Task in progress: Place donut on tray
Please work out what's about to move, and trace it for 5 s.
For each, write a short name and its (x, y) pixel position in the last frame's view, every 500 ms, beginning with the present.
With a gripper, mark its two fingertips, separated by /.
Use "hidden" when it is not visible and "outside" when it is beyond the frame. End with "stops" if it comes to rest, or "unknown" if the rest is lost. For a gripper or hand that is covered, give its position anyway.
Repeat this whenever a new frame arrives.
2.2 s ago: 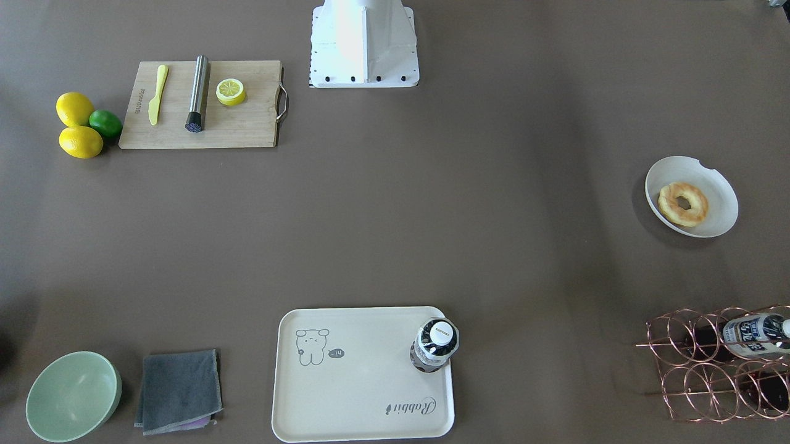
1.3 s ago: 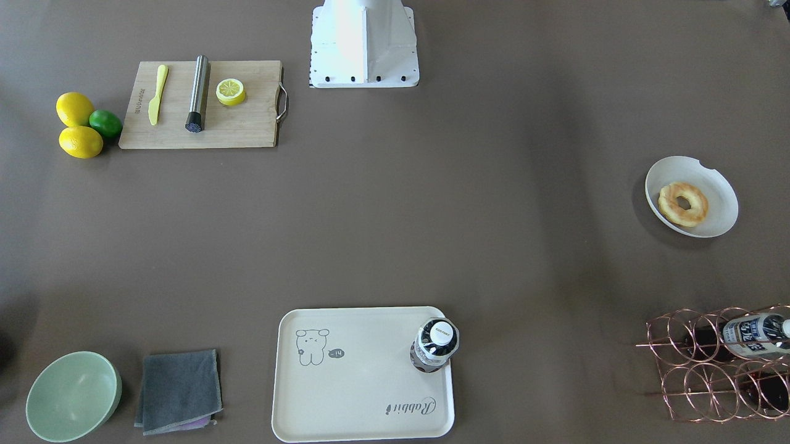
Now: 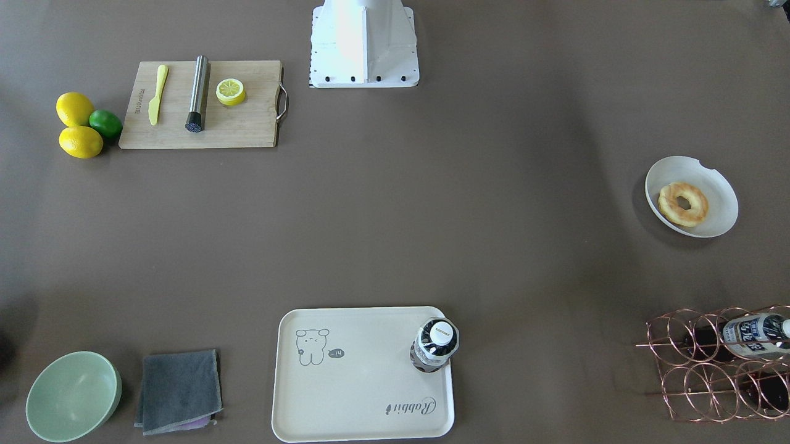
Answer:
white plate: (691, 196) (691, 196) (691, 196) (689, 196) (687, 196) (684, 192) (676, 188) (645, 199) (590, 200) (486, 182) (382, 164)
golden donut: (683, 203) (683, 203) (683, 203) (681, 203) (678, 203) (673, 193) (661, 177) (628, 187) (574, 188) (473, 171) (373, 154)
robot's left gripper: outside outside/(789, 176) (781, 218)/(743, 206) (766, 212)/(728, 201) (742, 200)/(716, 190) (724, 195)/(723, 194) (721, 200)/(720, 200) (682, 210)/(681, 209) (582, 188)/(581, 188) (468, 155)/(467, 155) (394, 141)/(392, 141)
robot's right gripper: outside outside outside outside outside outside outside outside outside outside (29, 189)/outside

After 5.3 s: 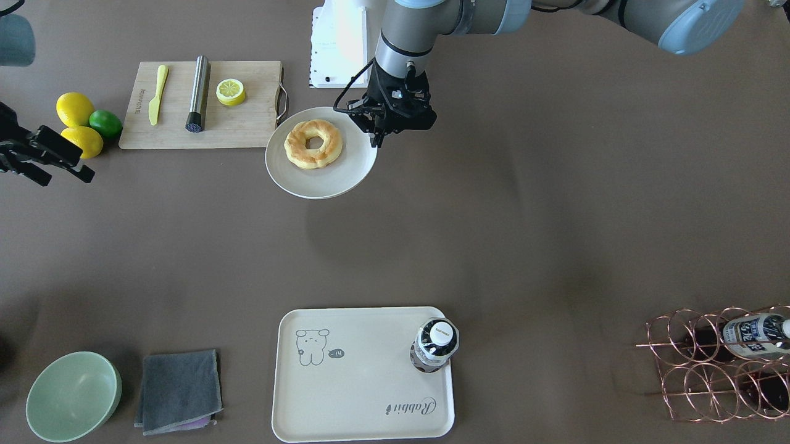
white plate: (321, 153) (307, 154) (293, 155) (291, 155) (291, 155) (291, 155) (289, 169) (287, 182) (293, 213) (315, 281) (338, 349)
golden donut: (314, 144) (300, 145) (286, 147) (284, 147) (284, 147) (284, 147) (284, 160) (284, 173) (292, 204) (315, 272) (339, 339)
robot's left gripper: (375, 143)/(374, 143) (360, 143)/(359, 143) (348, 145)/(347, 145) (347, 144)/(346, 144) (347, 145)/(346, 145) (347, 144)/(346, 144) (350, 142)/(343, 141) (413, 137)/(366, 128) (495, 142)/(447, 129) (547, 153)/(499, 139) (557, 154)/(508, 141)
robot's right gripper: (96, 177)/(55, 180) (206, 159)/(173, 160) (232, 155)/(220, 154) (242, 153)/(229, 153) (246, 153)/(235, 153) (244, 153)/(243, 153) (245, 151)/(243, 151) (244, 152)/(243, 152) (245, 192)/(244, 192) (272, 269)/(272, 268) (310, 330)/(310, 329)

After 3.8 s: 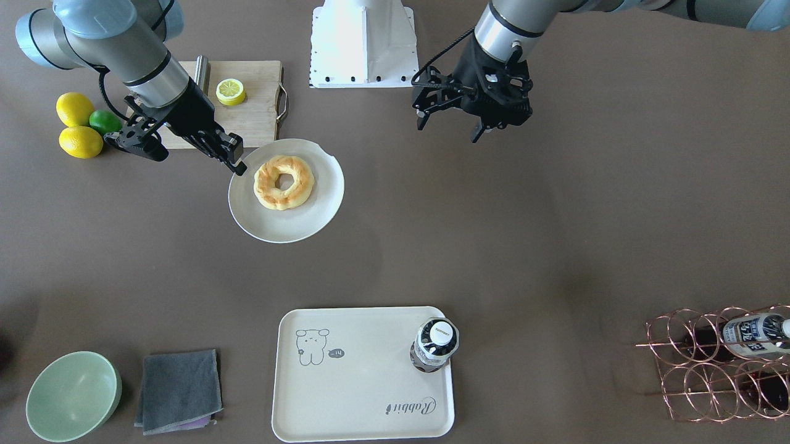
white plate: (285, 191) (308, 259) (331, 327) (352, 388) (354, 385) stops
golden donut: (284, 183) (308, 250) (331, 317) (353, 378) (354, 374) stops
robot's left gripper: (471, 138)/(422, 126) (535, 150)/(487, 136) (555, 154)/(507, 141) (560, 155)/(510, 142) (560, 156)/(511, 142) (560, 156)/(511, 143) (625, 170)/(575, 156) (780, 193)/(726, 175) outside outside outside
robot's right gripper: (242, 174)/(241, 174) (256, 240)/(256, 240) (302, 311)/(301, 310) (322, 344)/(322, 343) (324, 342)/(324, 341) (314, 335)/(296, 319) (219, 316)/(183, 293) (26, 257)/outside outside outside outside

